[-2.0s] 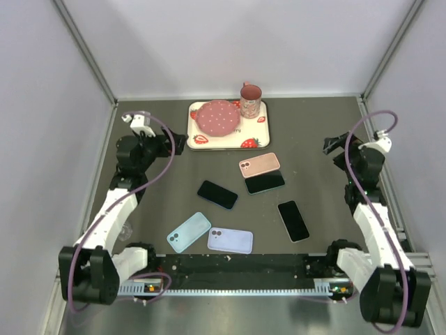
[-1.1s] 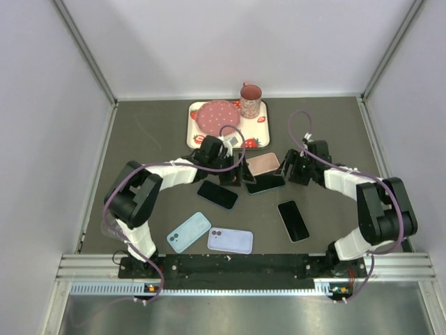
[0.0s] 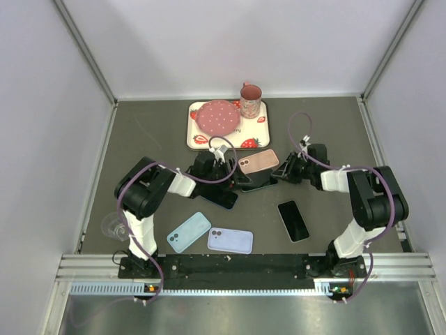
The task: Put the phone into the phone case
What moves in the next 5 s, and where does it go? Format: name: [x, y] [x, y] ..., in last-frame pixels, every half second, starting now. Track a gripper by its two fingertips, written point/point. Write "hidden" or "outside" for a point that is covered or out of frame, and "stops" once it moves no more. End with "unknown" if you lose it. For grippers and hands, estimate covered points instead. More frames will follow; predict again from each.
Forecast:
black phone with teal edge: [259, 181] [252, 180] [242, 177] [226, 173] [213, 169] [214, 170] [220, 168] [236, 157] [243, 159] stops
robot's left gripper: [245, 186]/[252, 182] [248, 181]/[248, 181] [242, 175]/[242, 175] [214, 161]/[214, 161] [211, 171]/[212, 171] [212, 172]/[213, 172] [217, 170]/[218, 170] [230, 158]/[230, 158] [236, 159]/[236, 160] [238, 159]/[238, 159] [230, 149]/[237, 158]
robot's right gripper: [272, 174]/[276, 176] [268, 182]/[270, 184] [270, 168]/[278, 173] [278, 151]/[284, 154] [276, 159]/[276, 159] [278, 173]/[278, 173] [271, 172]/[288, 175] [258, 158]/[269, 152] [259, 160]/[260, 155] [255, 160]/[255, 159] [254, 157]/[255, 156]

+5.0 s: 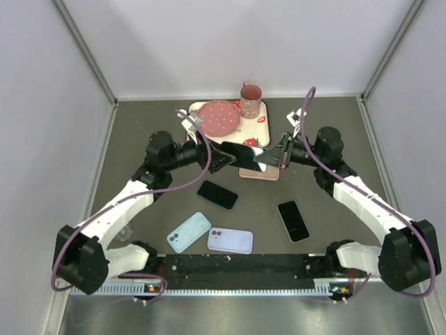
black phone with teal edge: [244, 156] [267, 157] [278, 160] [278, 165] [279, 166] [278, 168] [277, 169] [274, 167] [269, 170] [260, 178] [258, 179]
pink phone case: [259, 170] [259, 170] [259, 170] [259, 170] [259, 170] [258, 180] [259, 184] stops
robot's left gripper: [226, 148]/[235, 157] [206, 149]/[223, 158] [226, 149]/[242, 157] [233, 166]/[243, 169] [240, 169]/[241, 169] [238, 174]/[238, 174] [234, 181]/[244, 182] [233, 158]/[244, 158] [215, 149]/[225, 150] [223, 155]/[234, 159] [225, 159]/[237, 163]
robot's right gripper: [255, 157]/[255, 157] [278, 158]/[279, 159] [286, 160]/[287, 161] [287, 165]/[287, 165] [287, 167]/[287, 167] [286, 168]/[287, 169] [285, 169]/[286, 169] [283, 167]/[283, 167] [281, 167]/[281, 167] [266, 178]/[267, 178] [265, 176]/[266, 177]

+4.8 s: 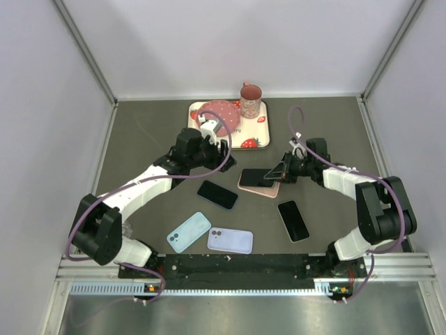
pink phone case: [259, 184] [259, 184] [259, 184] [256, 182] [253, 180] stops
robot's left gripper: [224, 158]/[235, 162] [227, 158]/[239, 163] [228, 160]/[240, 165] [229, 159]/[241, 164] [230, 160]/[242, 166] [236, 162]/[247, 167] [244, 172]/[251, 176] [250, 179]/[254, 181] [251, 177]/[254, 179] [251, 175]/[254, 175] [253, 174]/[255, 174]
robot's right gripper: [265, 177]/[266, 177] [266, 179]/[266, 180] [266, 181]/[266, 181] [265, 180]/[265, 180] [261, 178]/[261, 179] [259, 178]/[260, 178] [259, 180]/[260, 181] stops

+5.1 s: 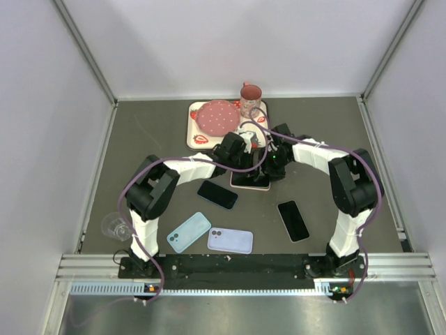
robot's left gripper: [253, 174]/[254, 174] [252, 175]/[254, 175] [252, 175]/[253, 176] [247, 179]/[250, 180] [244, 181]/[249, 182] [246, 182]/[250, 183] stops
robot's right gripper: [258, 181]/[268, 182] [260, 181]/[271, 181] [271, 185]/[288, 184] [273, 174]/[289, 179] [269, 178]/[280, 182] [267, 184]/[272, 186] [267, 185]/[270, 186] [267, 185]/[270, 186] [267, 187]/[270, 187] [267, 186]/[270, 186] [264, 185]/[276, 184]

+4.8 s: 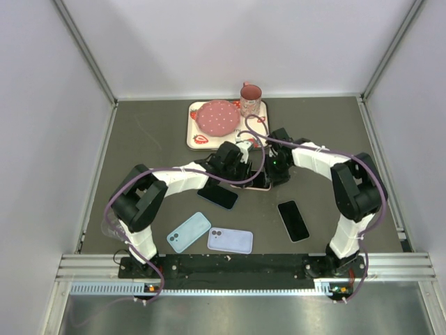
robot's left gripper: [247, 182]/[252, 183] [248, 180]/[253, 182] [248, 180]/[253, 182] [248, 180]/[253, 182] [251, 183]/[256, 185] [255, 182]/[260, 184] [257, 181]/[262, 182] [250, 181]/[257, 184] [237, 169]/[251, 174] [229, 176]/[241, 176] [231, 177]/[236, 177]
robot's right gripper: [265, 185]/[273, 185] [265, 173]/[277, 175] [266, 179]/[272, 180] [267, 177]/[271, 178] [266, 177]/[271, 178] [267, 178]/[271, 178] [267, 178]/[272, 179] [266, 177]/[272, 177] [262, 179]/[275, 179] [263, 183]/[269, 183] [264, 183]/[268, 183]

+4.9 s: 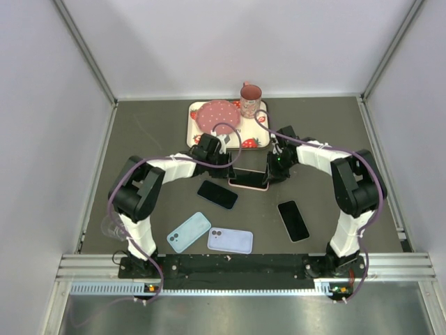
black phone with teal edge: [249, 179] [257, 175] [261, 173] stops
pink phone case: [249, 179] [257, 175] [261, 173] stops
lavender phone case: [230, 240] [230, 240] [230, 240] [230, 240] [230, 240] [230, 240] [230, 240] [232, 237] [237, 229] [252, 207] [251, 208]
robot's left gripper: [231, 178]/[236, 178] [241, 172]/[245, 173] [242, 172]/[252, 173] [228, 171]/[242, 176] [207, 184]/[223, 188] [195, 193]/[211, 195] [185, 186]/[201, 185] [187, 186]/[203, 185] [189, 187]/[205, 187] [195, 188]/[211, 188] [201, 183]/[217, 185]
robot's right gripper: [264, 183]/[267, 183] [274, 177]/[277, 178] [271, 173]/[282, 176] [269, 171]/[289, 175] [257, 180]/[278, 180] [240, 205]/[254, 200] [248, 236]/[254, 231] [252, 233]/[253, 232] [257, 225]/[257, 225] [274, 202]/[274, 202] [273, 203]/[273, 203]

